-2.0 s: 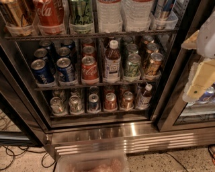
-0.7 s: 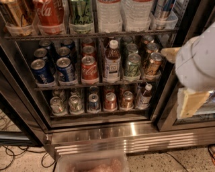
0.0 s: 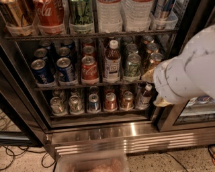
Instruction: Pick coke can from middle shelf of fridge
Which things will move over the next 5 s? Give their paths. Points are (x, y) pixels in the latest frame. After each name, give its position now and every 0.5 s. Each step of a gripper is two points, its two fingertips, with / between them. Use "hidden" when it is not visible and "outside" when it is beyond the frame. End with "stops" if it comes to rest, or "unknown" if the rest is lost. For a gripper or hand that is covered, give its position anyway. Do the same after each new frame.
robot gripper with yellow fingers: (141, 78)/(154, 103) (143, 81)/(146, 92) (133, 87)/(132, 91) (119, 91)/(118, 94) (111, 90)/(109, 94) (112, 92)/(110, 96) (110, 85)/(107, 92) (107, 81)/(104, 86) (106, 79)/(103, 83) (104, 78)/(101, 81) (99, 76)/(96, 78)

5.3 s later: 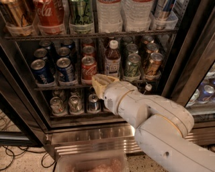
robot gripper with yellow fingers: (96, 75)/(92, 77) (95, 74)/(91, 76) (90, 75)/(86, 77) (82, 75)/(77, 78) (81, 73)/(77, 75) (80, 73)/(76, 75) (81, 74)/(76, 76) (83, 74)/(78, 76) (85, 74)/(81, 76) (89, 73)/(81, 76) (97, 69)/(76, 78)

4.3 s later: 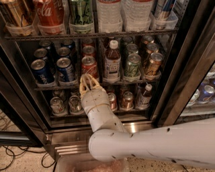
red Coca-Cola can: (89, 70) (89, 70) (89, 70) (89, 70) (89, 70) (88, 69) (87, 68) (85, 66) (84, 64) (83, 63) (82, 66)
red Coca-Cola can: (89, 58) (89, 58) (89, 58) (89, 58) (89, 58) (89, 58) (89, 58) (90, 58) (90, 59) (89, 61) (89, 65)
red Coca-Cola can: (88, 49) (88, 49) (88, 49) (88, 49) (88, 49) (88, 49) (88, 49) (88, 49) (88, 50) (89, 51) (89, 55)
robot gripper with yellow fingers: (87, 74)/(82, 76) (95, 70)/(78, 77) (98, 67)/(76, 76) (98, 63)/(77, 73) (98, 60)/(78, 70) (96, 60)/(77, 69) (95, 59)/(76, 68) (94, 57)/(74, 66) (93, 55)/(73, 64) (91, 53)/(71, 63) (92, 56)/(70, 66)

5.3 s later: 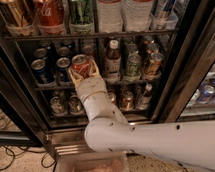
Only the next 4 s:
red Coca-Cola can: (82, 69) (82, 69) (82, 69) (82, 73) (83, 77) (84, 80) (85, 84) (93, 91) (95, 98)
robot gripper with yellow fingers: (92, 59)/(70, 69) (92, 59)/(69, 69) (91, 58)/(68, 69) (92, 62)/(68, 74) (93, 65)/(69, 78) (93, 67)/(70, 82) (94, 71)/(72, 86) (101, 77)/(79, 92) (103, 83)/(82, 99)

